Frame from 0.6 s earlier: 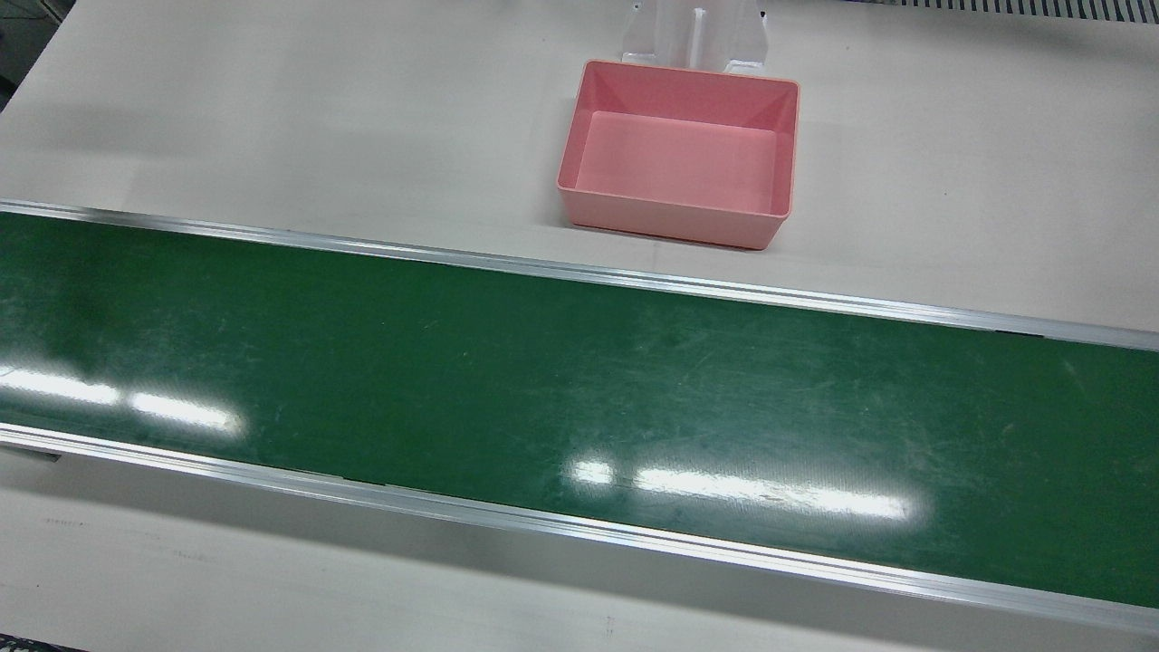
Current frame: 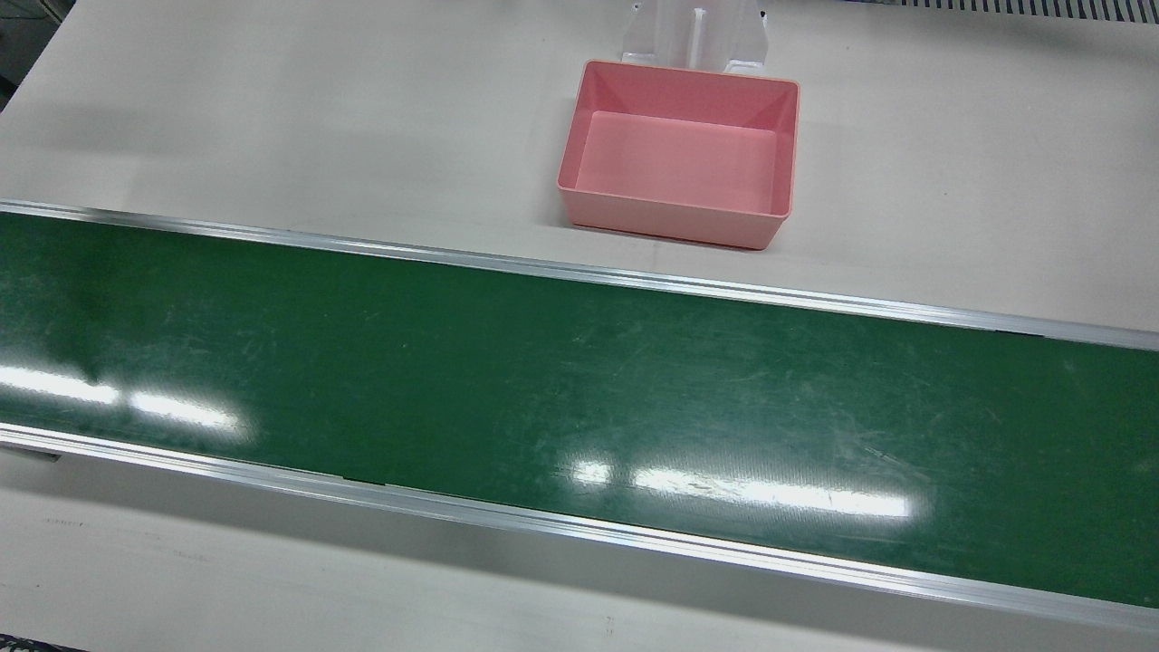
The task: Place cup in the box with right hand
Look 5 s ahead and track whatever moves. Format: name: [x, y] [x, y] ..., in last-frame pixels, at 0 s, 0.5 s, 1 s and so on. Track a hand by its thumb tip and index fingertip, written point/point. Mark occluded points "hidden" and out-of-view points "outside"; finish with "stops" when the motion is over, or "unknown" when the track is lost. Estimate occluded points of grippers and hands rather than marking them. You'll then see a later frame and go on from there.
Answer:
blue plastic cup: hidden hidden hidden [1085, 460] [974, 443] [849, 425] [712, 405] [574, 386] [470, 371] [366, 357] [301, 350]
robot hand: outside outside outside [107, 261]/[38, 357] [189, 274]/[121, 393] [240, 283]/[174, 412] [259, 286]/[196, 414] [279, 290]/[217, 417] [284, 284]/[223, 416] [290, 279]/[228, 415] [299, 302]/[237, 415]

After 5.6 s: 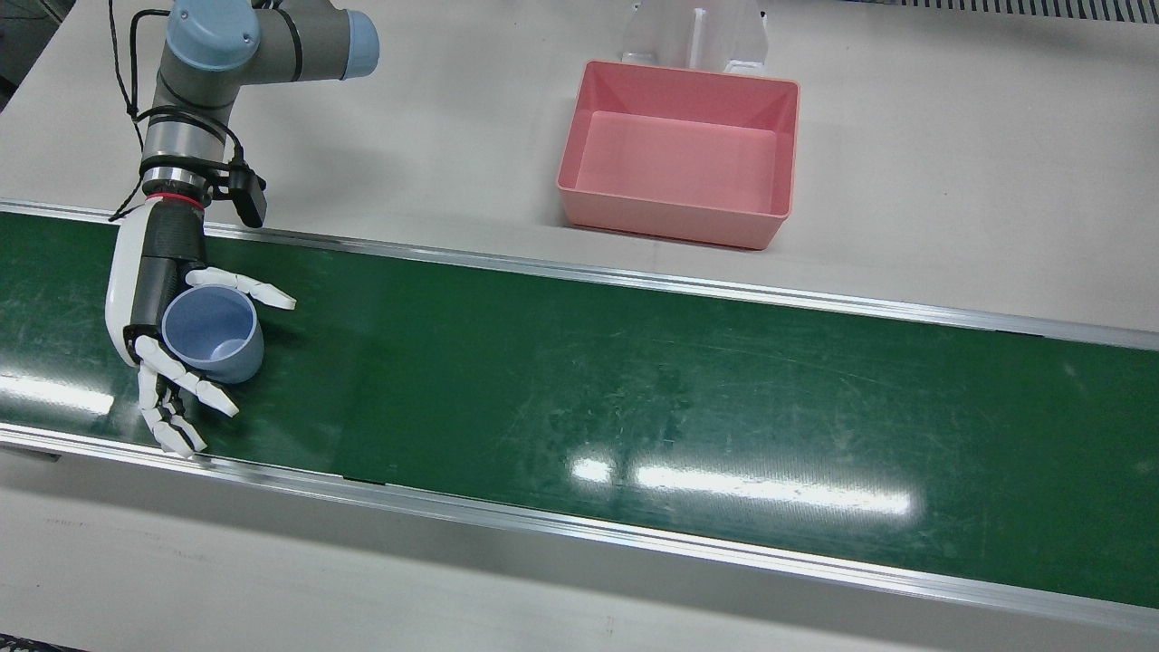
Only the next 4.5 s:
blue plastic cup: [214, 335] [257, 216] [331, 118] [496, 81] [625, 69] [648, 128] [668, 172] [680, 173] [693, 173] [703, 174]
robot hand: [293, 304]/[235, 411] [329, 199]/[293, 285] [391, 108]/[378, 179] [533, 60]/[543, 135] [640, 21]/[668, 102] [643, 9]/[675, 104] [645, 0]/[681, 105] outside outside outside

